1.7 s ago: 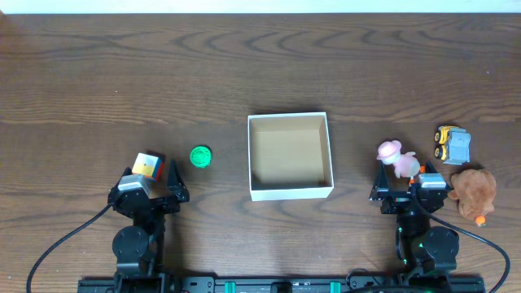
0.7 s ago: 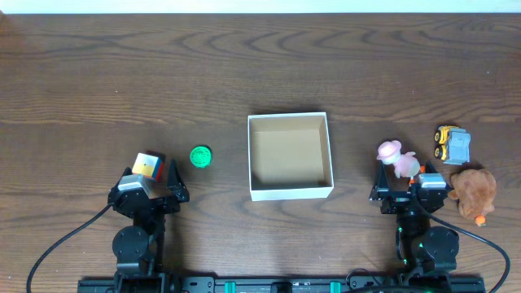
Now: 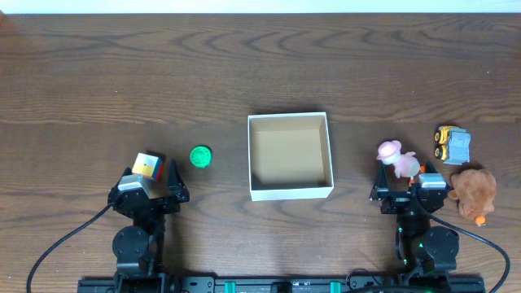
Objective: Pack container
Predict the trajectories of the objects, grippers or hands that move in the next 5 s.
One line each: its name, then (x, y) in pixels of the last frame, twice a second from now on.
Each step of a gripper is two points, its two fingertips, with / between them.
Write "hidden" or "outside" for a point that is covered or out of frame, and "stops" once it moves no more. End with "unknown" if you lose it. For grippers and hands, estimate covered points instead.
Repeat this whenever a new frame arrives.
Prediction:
yellow and grey toy truck: (453, 145) (453, 145) (453, 145) (453, 145) (453, 145) (453, 145) (452, 145) (450, 145) (449, 145) (439, 131) (418, 104)
robot's left gripper: (130, 169)/(171, 162) (130, 169)/(171, 162) (125, 166)/(169, 158) (120, 148)/(167, 138) stops
robot's right gripper: (380, 163)/(424, 163) (380, 163)/(424, 163) (404, 152)/(452, 158) (456, 118)/(505, 135) (450, 124)/(493, 139) (436, 135)/(474, 147) (440, 137)/(468, 146) (438, 137)/(467, 146) (443, 139)/(461, 145) (443, 138)/(460, 144) (405, 99)/(425, 101)

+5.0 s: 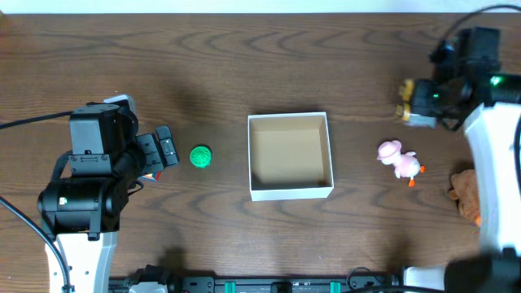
yellow and grey toy truck: (418, 104) (375, 119) (333, 134) (311, 144) stops
brown plush animal: (473, 195) (473, 195) (473, 195) (473, 195) (473, 195) (473, 195) (473, 195) (473, 195) (467, 187) (458, 175) (379, 121)
robot's right gripper: (405, 99)/(425, 101) (304, 122)/(323, 120) (294, 147)/(312, 147) (298, 138)/(326, 141) (294, 140)/(322, 140) (400, 84)/(446, 102) (476, 155)/(516, 182) (464, 168)/(502, 191) (467, 183)/(482, 191) (459, 161)/(469, 167) (365, 97)/(376, 97)

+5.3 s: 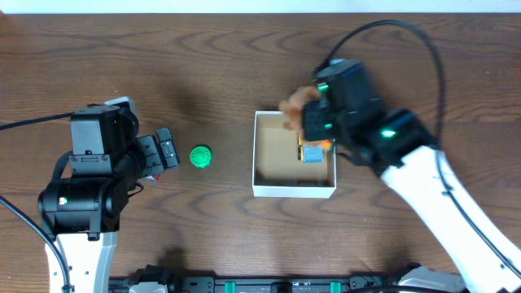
brown plush animal: (304, 116) (285, 141) stops
robot's left gripper: (122, 150)/(169, 140) (122, 150)/(169, 140) (122, 150)/(169, 140) (122, 150)/(169, 140) (119, 152)/(166, 142) (109, 165)/(148, 149) (129, 171)/(166, 162) (137, 170)/(159, 165) (136, 173)/(161, 168) (139, 177)/(159, 172) (140, 177)/(159, 173)
robot's right gripper: (301, 115)/(311, 115) (284, 132)/(293, 133) (274, 135)/(295, 139) (270, 116)/(310, 118) (381, 103)/(424, 122) (429, 121)/(470, 145) stops

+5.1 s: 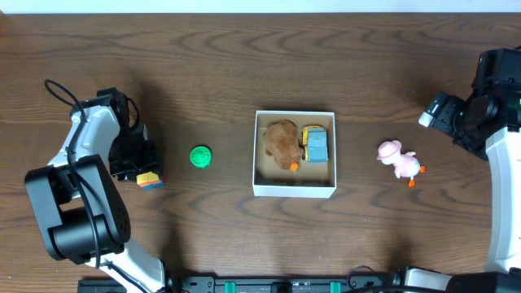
multicoloured puzzle cube: (148, 176) hidden hidden hidden (273, 172) stops
robot's left gripper: (140, 178)/(158, 174) (169, 127)/(190, 127) (262, 152)/(280, 162) (270, 166)/(287, 177) (257, 159)/(285, 174) (200, 129)/(243, 138) (165, 136)/(203, 129) (174, 158)/(210, 152) (177, 165)/(212, 159) (187, 162)/(205, 159) (187, 163)/(204, 160)

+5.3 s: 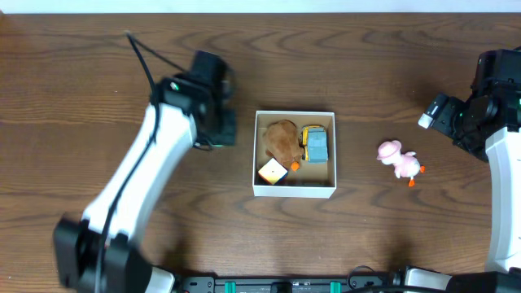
pink toy duck with hat: (400, 161) (400, 161) (400, 161) (400, 161) (400, 161) (400, 161) (401, 164) (359, 138) (318, 126) (299, 157) (296, 171)
robot's left gripper: (213, 135)/(233, 136) (294, 154)/(311, 165) (291, 161)/(316, 179) (246, 133)/(281, 148) (109, 138)/(155, 121) (105, 143)/(149, 121) stops
robot's right gripper: (428, 120)/(470, 144) (428, 121)/(470, 145) (428, 121)/(469, 145) (424, 121)/(467, 143) (396, 122)/(441, 126) (380, 157)/(415, 156) (394, 157)/(398, 157) (391, 111)/(394, 111) (306, 121)/(307, 120) (287, 155)/(293, 150) (277, 164)/(297, 147)

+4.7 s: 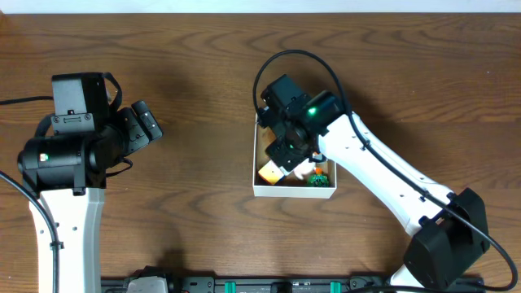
pink toy duck with hat: (297, 164) (296, 175) stops
robot's left gripper: (105, 144)/(149, 121) (105, 144)/(149, 122) (125, 130)/(174, 126) (126, 118)/(175, 118) (119, 158)/(172, 161) (119, 185)/(171, 188) stops
robot's right gripper: (277, 163)/(297, 147) (275, 160)/(294, 145) (323, 82)/(368, 78) (394, 72)/(442, 79) (412, 101)/(463, 114) (408, 167)/(455, 180) (404, 180)/(451, 193) (402, 189)/(449, 202) (397, 179)/(443, 185) (379, 161)/(424, 160) (376, 163)/(420, 162)

